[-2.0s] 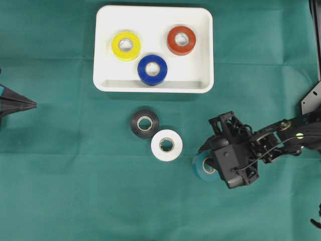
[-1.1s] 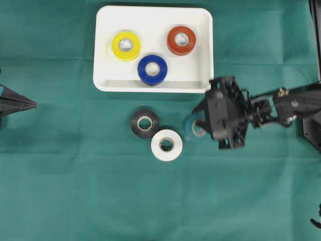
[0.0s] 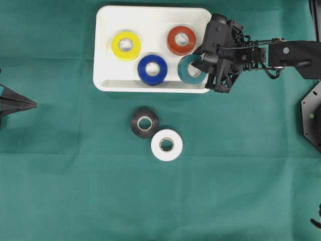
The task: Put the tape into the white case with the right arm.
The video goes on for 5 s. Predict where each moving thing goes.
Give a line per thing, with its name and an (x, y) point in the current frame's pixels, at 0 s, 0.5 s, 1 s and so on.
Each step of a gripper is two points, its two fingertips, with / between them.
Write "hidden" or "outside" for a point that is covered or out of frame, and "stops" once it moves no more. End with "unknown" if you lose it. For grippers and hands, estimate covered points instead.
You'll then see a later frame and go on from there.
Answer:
teal tape roll: (193, 69) (187, 70) stops
robot's right gripper: (197, 61)/(198, 58) (195, 69)/(201, 50) (216, 74)/(222, 56) (257, 84)/(263, 65) (262, 91)/(267, 72) (263, 131)/(260, 110) (262, 133)/(259, 112) (250, 142)/(245, 121) (215, 154)/(209, 134) (189, 161)/(183, 142) (181, 163)/(174, 144)

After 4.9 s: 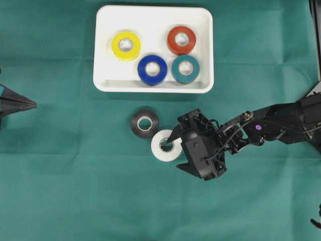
white tape roll: (167, 145) (167, 145) (167, 145) (167, 141) (168, 137) (155, 141) (132, 151) (126, 135) (125, 112) (123, 89) (122, 66)
robot's right gripper: (180, 164)/(174, 144) (181, 163)/(175, 144) (177, 156)/(175, 149) (176, 154)/(175, 148) (177, 148)/(176, 144) (173, 153)/(172, 149) (143, 163)/(142, 159) (134, 146)/(133, 142) (126, 105)/(126, 101) (129, 80)/(129, 76) (129, 77)/(130, 73)

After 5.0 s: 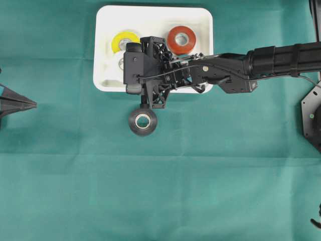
robot's right gripper: (130, 77)/(130, 73) (127, 87)/(129, 63) (150, 88)/(152, 65) (200, 97)/(202, 74) (241, 104)/(243, 80) (258, 108)/(260, 85) (262, 130)/(259, 106) (257, 135)/(253, 111) (226, 143)/(220, 119) (187, 147)/(182, 124) (154, 150)/(149, 126)

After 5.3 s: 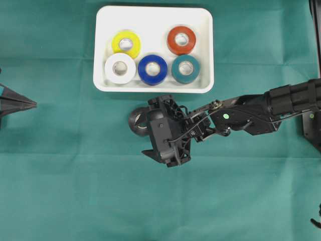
black tape roll: (142, 121) (142, 121) (142, 121) (143, 121) (142, 118) (145, 96) (150, 61) (154, 39) (157, 34) (154, 36) (153, 37)
robot's right gripper: (146, 150)/(141, 127) (151, 142)/(148, 120) (151, 136)/(150, 125) (149, 133)/(149, 129) (148, 129)/(148, 125) (148, 115)/(148, 111) (152, 63)/(153, 59) (157, 43)/(158, 39) (156, 42)/(159, 33) (172, 56)/(181, 32) (221, 71)/(229, 46)

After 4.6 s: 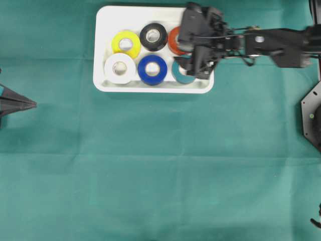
robot's right gripper: (180, 58)/(189, 34) (227, 74)/(235, 49) (256, 86)/(264, 61) (259, 89)/(266, 63) (261, 110)/(262, 82) (264, 114)/(265, 86) (269, 115)/(270, 87) stops

